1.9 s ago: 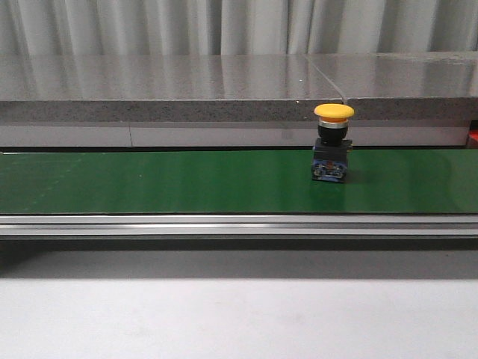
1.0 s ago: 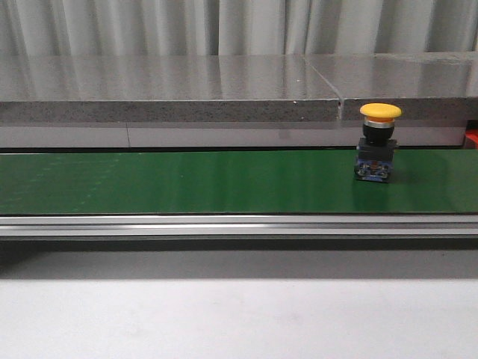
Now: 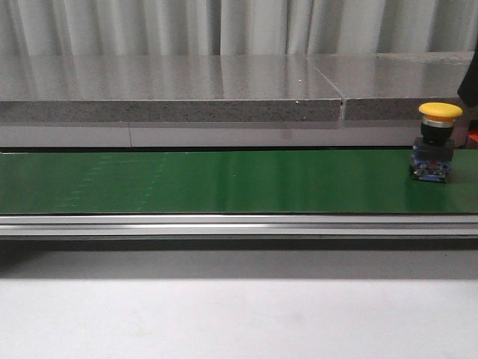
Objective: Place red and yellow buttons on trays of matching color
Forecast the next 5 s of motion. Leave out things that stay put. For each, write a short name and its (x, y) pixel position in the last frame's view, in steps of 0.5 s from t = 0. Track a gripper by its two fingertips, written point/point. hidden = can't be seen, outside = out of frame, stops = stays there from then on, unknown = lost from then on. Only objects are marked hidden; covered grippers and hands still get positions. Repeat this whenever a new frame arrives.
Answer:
yellow push button: (435, 143) (455, 144) (475, 146) hidden hidden hidden hidden hidden hidden hidden hidden
robot's right gripper: (475, 95)/outside (451, 124)/outside (458, 130)/outside outside outside outside outside outside outside outside outside

